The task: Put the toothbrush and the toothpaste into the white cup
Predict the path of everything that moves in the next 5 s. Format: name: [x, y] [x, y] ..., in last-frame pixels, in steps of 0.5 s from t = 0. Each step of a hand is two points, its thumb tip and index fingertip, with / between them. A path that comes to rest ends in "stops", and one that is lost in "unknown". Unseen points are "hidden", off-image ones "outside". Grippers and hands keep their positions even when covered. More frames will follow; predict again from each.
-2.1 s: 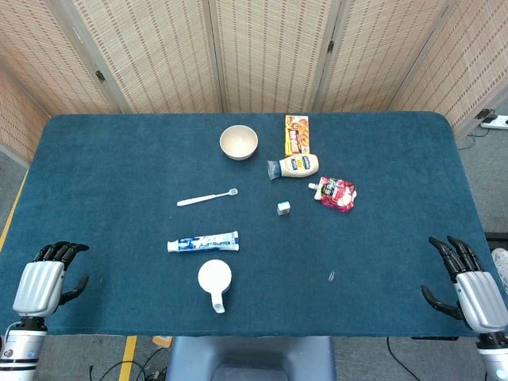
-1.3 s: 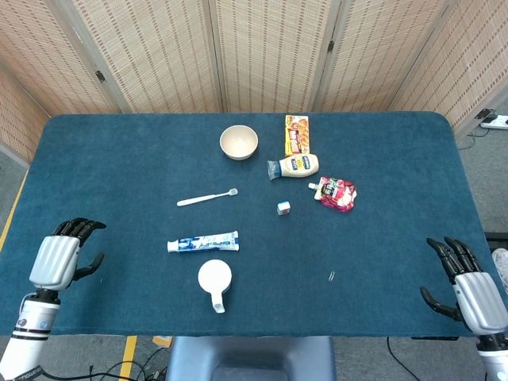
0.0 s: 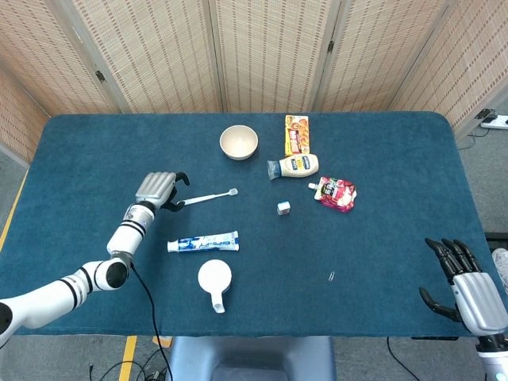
white toothbrush: [207, 198] [207, 198] [207, 198] [212, 206] [214, 207] [214, 206] [214, 206] [215, 205] [214, 204] [212, 215] [217, 247]
left robot hand: [183, 203]/[188, 185] [197, 210]/[202, 191] [201, 213]/[205, 195] [209, 219]/[214, 204] [210, 215]/[214, 202] [210, 215]/[214, 202] [210, 214]/[213, 202] [210, 212]/[213, 201] [209, 209]/[212, 200] [208, 220]/[211, 212] [213, 254]/[219, 243]
right robot hand: [420, 288]/[425, 239] [422, 287]/[429, 237] [424, 287]/[431, 238] [427, 287]/[434, 239] [428, 288]/[435, 240] [430, 289]/[437, 241] [430, 289]/[438, 241] [430, 289]/[437, 240] [427, 288]/[433, 240] [422, 288]/[428, 239] [420, 288]/[425, 240]

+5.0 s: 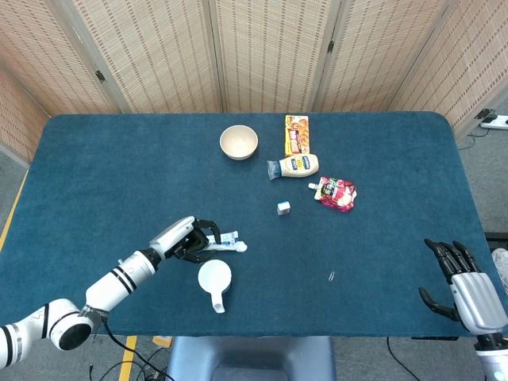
white toothbrush: [217, 247] [230, 275] [228, 278] [222, 284] stops
blue and white toothpaste tube: [204, 243] [204, 243] [204, 243] [204, 243] [204, 243] [204, 243] [204, 244] [203, 245] [200, 240] [195, 224] [202, 215]
left robot hand: [213, 254]/[219, 243] [227, 279]/[232, 271] [226, 279]/[232, 269] [217, 261]/[227, 247] [206, 235]/[214, 223] [209, 243]/[218, 227] [212, 254]/[223, 236] [213, 255]/[223, 239] [212, 249]/[218, 233] [201, 227]/[203, 210] [193, 218]/[193, 194]

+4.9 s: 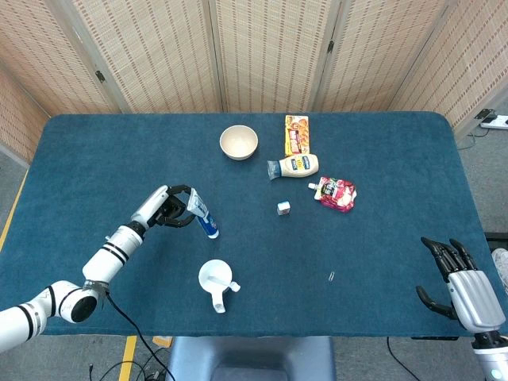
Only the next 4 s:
white toothbrush: [224, 283] [224, 283] [224, 283] [224, 283] [224, 283] [225, 275] stops
blue and white toothpaste tube: [202, 214] [199, 221] [203, 251] [214, 263] [218, 269] [220, 274] stops
left robot hand: [194, 216]/[192, 193] [190, 226]/[194, 200] [193, 258]/[202, 233] [205, 270]/[216, 247] [212, 275]/[221, 256] [210, 277]/[227, 247] [177, 248]/[188, 206] [121, 235]/[123, 202] [77, 253]/[71, 220]

